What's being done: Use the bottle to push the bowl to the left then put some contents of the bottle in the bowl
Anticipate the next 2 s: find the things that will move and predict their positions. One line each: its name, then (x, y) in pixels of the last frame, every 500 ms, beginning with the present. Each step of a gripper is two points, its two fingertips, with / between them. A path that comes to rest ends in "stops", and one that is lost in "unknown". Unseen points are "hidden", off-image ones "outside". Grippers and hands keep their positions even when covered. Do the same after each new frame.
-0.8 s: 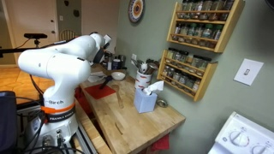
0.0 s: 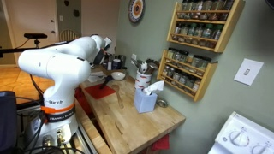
gripper: (93, 64)/(91, 65) (93, 65)/(92, 66) (95, 65)/(92, 66) (97, 62)/(95, 64) (97, 56)/(94, 57)

